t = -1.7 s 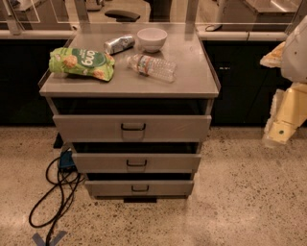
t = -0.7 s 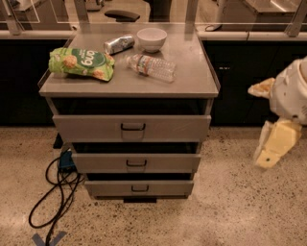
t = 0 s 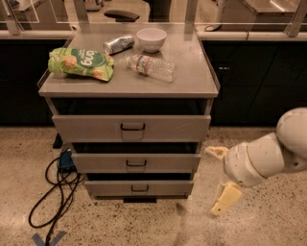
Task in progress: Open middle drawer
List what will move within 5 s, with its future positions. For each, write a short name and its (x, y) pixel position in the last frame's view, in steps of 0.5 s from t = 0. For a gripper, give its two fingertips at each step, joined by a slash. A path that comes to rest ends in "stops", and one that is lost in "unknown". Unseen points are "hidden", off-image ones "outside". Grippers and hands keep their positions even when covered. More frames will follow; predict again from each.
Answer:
robot gripper: (206, 150)/(214, 214) (198, 156)/(200, 216) (189, 157)/(188, 216) (182, 156)/(176, 214) (167, 150)/(161, 202) (170, 150)/(163, 202) (172, 148)/(165, 197) (175, 145)/(167, 190) (175, 143)/(166, 186) (177, 148)/(166, 191) (178, 149)/(166, 190)

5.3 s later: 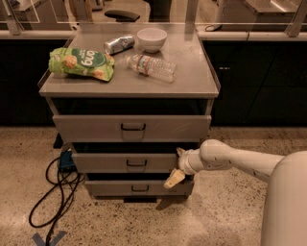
grey drawer with black handle: (136, 160) (136, 160) (136, 160) (136, 160) (136, 160) (136, 160) (136, 160) (136, 162) (136, 163) (135, 165) (135, 166)
robot gripper: (177, 148)/(166, 187) (176, 145)/(162, 182) (175, 144)/(161, 181) (177, 145)/(164, 181) (179, 146)/(165, 181) (179, 148)/(165, 179) (177, 150)/(166, 171) (174, 153)/(168, 167) (173, 156)/(168, 167) (173, 158)/(168, 170) (172, 160)/(168, 172)

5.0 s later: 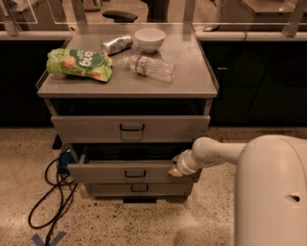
grey drawer with black handle: (135, 166) (135, 168) (135, 169) (135, 172) (134, 174) (135, 176) (134, 178) (134, 179) (135, 181) (135, 182) (134, 183)
robot gripper: (172, 160)/(168, 172) (173, 163)/(169, 174) (172, 166)/(169, 177) (173, 171)/(170, 183) (172, 175)/(170, 185) (173, 180)/(171, 190) (173, 182)/(170, 193) (174, 185)/(171, 196) (174, 189)/(172, 199) (175, 191)/(173, 201) (175, 193)/(173, 203)

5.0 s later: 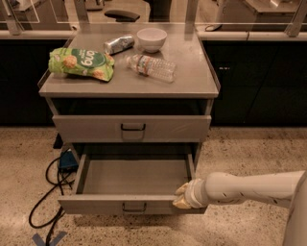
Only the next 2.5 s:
robot gripper: (175, 193)/(173, 203) (176, 195)/(173, 206) (175, 195)/(173, 206) (174, 194)/(172, 204) (173, 193)/(171, 203) (175, 188)/(168, 207)

